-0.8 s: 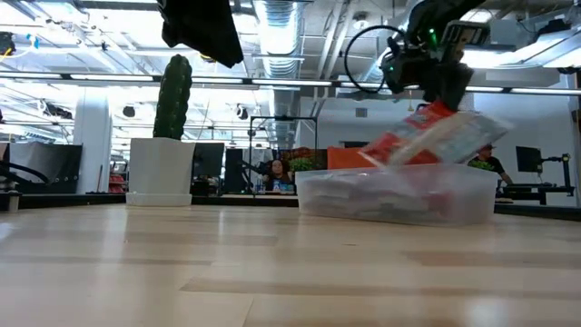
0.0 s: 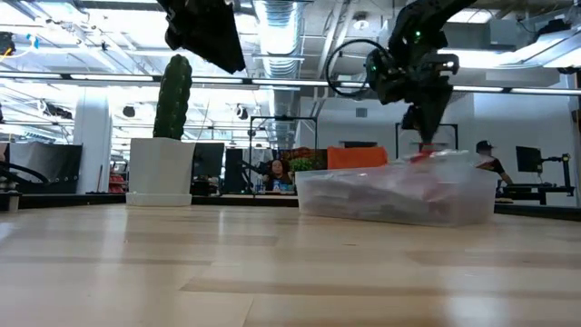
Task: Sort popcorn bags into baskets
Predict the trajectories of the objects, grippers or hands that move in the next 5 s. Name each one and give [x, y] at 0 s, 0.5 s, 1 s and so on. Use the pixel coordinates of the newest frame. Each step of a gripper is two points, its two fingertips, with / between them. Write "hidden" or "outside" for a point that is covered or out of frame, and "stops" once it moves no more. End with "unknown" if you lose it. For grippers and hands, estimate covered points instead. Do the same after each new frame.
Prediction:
red and white popcorn bag: [423, 173] [409, 188] stops
robot's left gripper: [240, 69]/[245, 66] [233, 30]/[238, 26] outside [119, 4]/outside [140, 54]/[129, 37] [141, 71]/[132, 56] [139, 85]/[130, 70] stops
robot's right gripper: [442, 131]/[435, 144] [398, 66]/[395, 82] outside outside [471, 4]/[453, 27] [463, 45]/[446, 65] [463, 81]/[447, 97] [467, 101]/[451, 116] stops

